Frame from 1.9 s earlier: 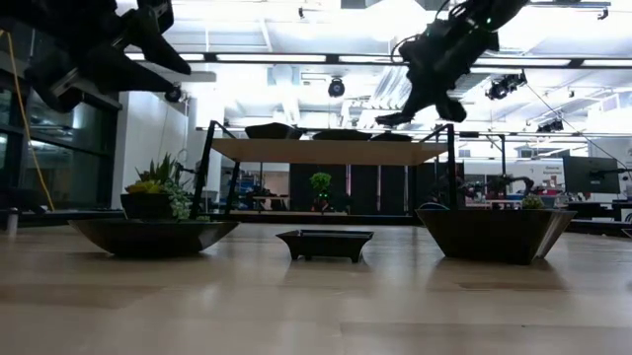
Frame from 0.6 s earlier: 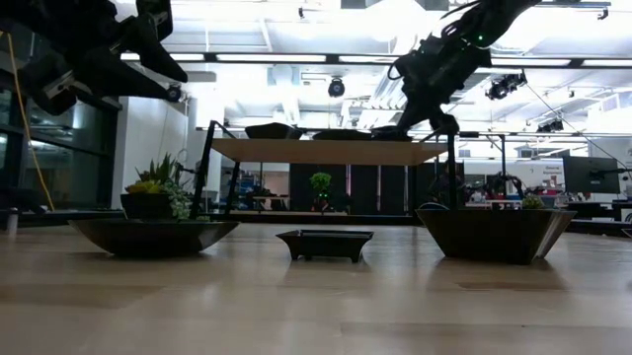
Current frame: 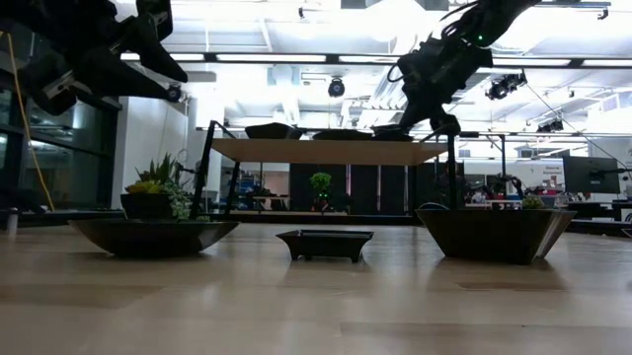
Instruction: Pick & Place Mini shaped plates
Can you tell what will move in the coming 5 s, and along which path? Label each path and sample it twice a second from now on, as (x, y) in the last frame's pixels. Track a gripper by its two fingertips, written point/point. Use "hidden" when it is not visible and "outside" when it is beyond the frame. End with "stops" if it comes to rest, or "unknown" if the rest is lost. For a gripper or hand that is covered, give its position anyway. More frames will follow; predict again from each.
robot's left gripper: (185, 80)/(169, 95) (185, 80)/(169, 95) (185, 80)/(169, 95) (184, 81)/(168, 96) (182, 86)/(165, 99) (181, 86)/(165, 99) (180, 86)/(163, 99) (176, 89)/(159, 101) (176, 89)/(158, 102) (174, 91)/(156, 103) (172, 96)/(153, 108)
robot's right gripper: (399, 127)/(399, 127) (400, 129)/(400, 129) (398, 124)/(403, 132) (415, 88)/(419, 96) (453, 77)/(453, 87) (469, 98)/(462, 109) (490, 120)/(469, 125) (536, 142)/(503, 145) (568, 168)/(526, 164) (579, 231)/(536, 218) (586, 233)/(552, 222)

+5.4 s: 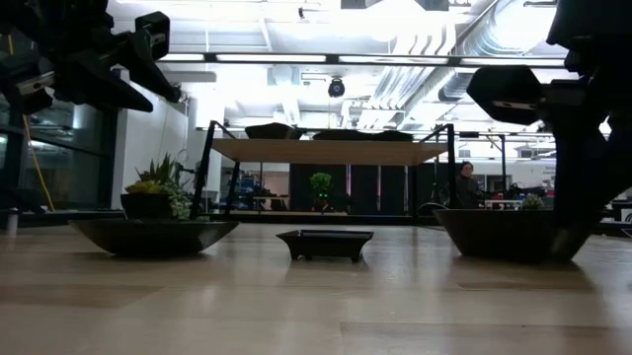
black hexagonal plate: (515, 235) (458, 163) (386, 104) (328, 59) (302, 35) (280, 40) (267, 55) (271, 54) (275, 53) (280, 54) (282, 52)
robot's left gripper: (172, 96)/(153, 108) (172, 96)/(153, 108) (169, 100)/(150, 112) (169, 100)/(150, 112) (169, 100)/(150, 112) (169, 100)/(150, 111) (167, 104)/(148, 115) (189, 84)/(175, 100) (225, 38)/(217, 58) (254, 50)/(243, 68) (255, 53)/(245, 67)
robot's right gripper: (569, 228)/(567, 227) (491, 143)/(491, 143) (403, 79)/(403, 79) (325, 37)/(325, 37) (296, 17)/(296, 17) (275, 21)/(275, 21) (260, 40)/(260, 40) (286, 72)/(286, 72) (282, 41)/(282, 41) (288, 38)/(288, 38) (288, 34)/(288, 34)

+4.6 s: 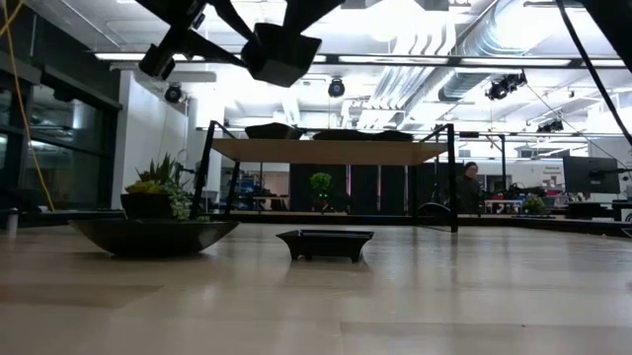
black hexagonal plate: (281, 54) (282, 51) (279, 46) (273, 49) (271, 80) (273, 89) (275, 98) (277, 108) (278, 118) (277, 125) (276, 130)
robot's left gripper: (257, 49)/(245, 67) (253, 56)/(246, 66) (249, 61)/(249, 61) (246, 67)/(246, 67) (246, 88)/(246, 88) (246, 83)/(246, 83) (260, 99)/(260, 99) (253, 108)/(253, 108) (253, 118)/(253, 118) (253, 126)/(253, 126) (254, 125)/(252, 126)
robot's right gripper: (288, 36)/(288, 36) (288, 35)/(288, 35) (284, 30)/(284, 30) (283, 12)/(274, 10) outside (367, 17)/(366, 21) (371, 66)/(371, 67) (383, 57)/(386, 64) (387, 75)/(388, 83) (383, 71)/(384, 79) (383, 71)/(384, 79)

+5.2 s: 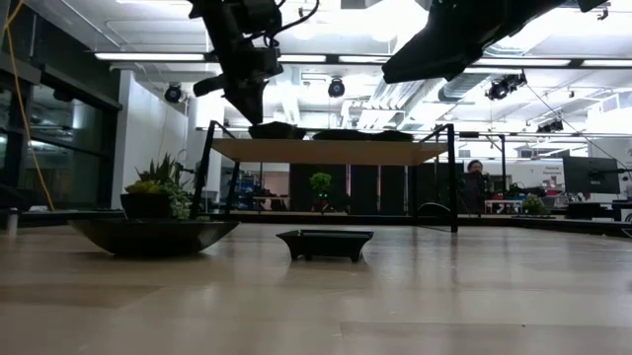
black footed rectangular plate: (325, 245) (325, 245) (325, 245) (325, 245) (325, 245) (325, 245) (325, 245) (325, 245) (324, 244) (331, 198) (341, 135)
robot's left gripper: (256, 122)/(253, 124) (249, 112)/(245, 114) (232, 87)/(227, 88) (200, 75)/(193, 75) (169, 67)/(161, 68) (148, 45)/(139, 47) (141, 49)/(132, 50) stops
robot's right gripper: (383, 71)/(384, 79) (383, 71)/(384, 79) (403, 95)/(390, 99) (442, 157)/(408, 151) (411, 187)/(378, 163) (386, 243)/(350, 214) (393, 253)/(357, 224) (383, 247)/(362, 230) (373, 239)/(371, 238) (366, 230)/(366, 230) (359, 142)/(359, 142)

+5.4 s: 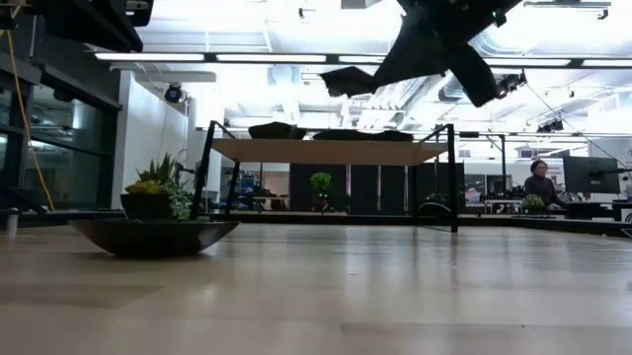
black footed rectangular plate: (350, 81) (361, 95) (371, 107) (377, 115) (383, 123) (390, 131) stops
robot's left gripper: (142, 50)/(133, 52) (140, 53)/(131, 54) (138, 56)/(129, 57) (137, 65)/(128, 66) (134, 92)/(125, 94) (134, 92)/(125, 94) (134, 92)/(125, 94) (134, 91)/(125, 94) (134, 91)/(125, 93) (145, 90)/(136, 91) (133, 130)/(123, 131)
robot's right gripper: (374, 84)/(374, 84) (380, 93)/(380, 93) (388, 107)/(388, 107) (393, 115)/(393, 115) (398, 121)/(398, 121) (404, 128)/(404, 128) (404, 129)/(403, 127) (407, 131)/(402, 123) (412, 96)/(408, 87) (421, 71)/(419, 69) (418, 79)/(411, 83)

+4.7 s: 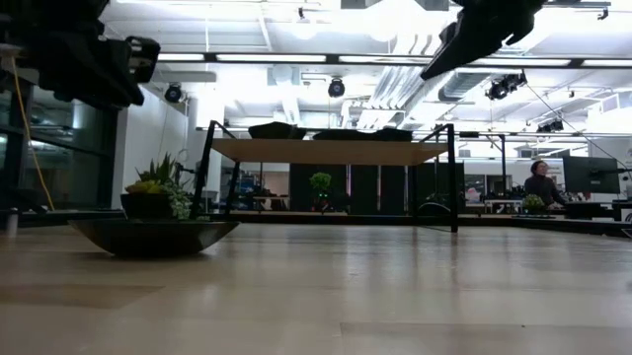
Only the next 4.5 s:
glossy black faceted plate: (629, 234) (629, 234) (629, 234) (629, 234) (629, 234) (629, 234) (629, 234) (625, 230) (581, 160) (438, 12)
robot's left gripper: (141, 101)/(131, 103) (136, 139)/(125, 141) (139, 139)/(129, 141) (131, 144)/(121, 146) stops
robot's right gripper: (425, 76)/(420, 78) (418, 84)/(407, 85) (433, 142)/(427, 146) outside outside outside outside outside (579, 159)/(578, 159) (425, 21)/(425, 21)

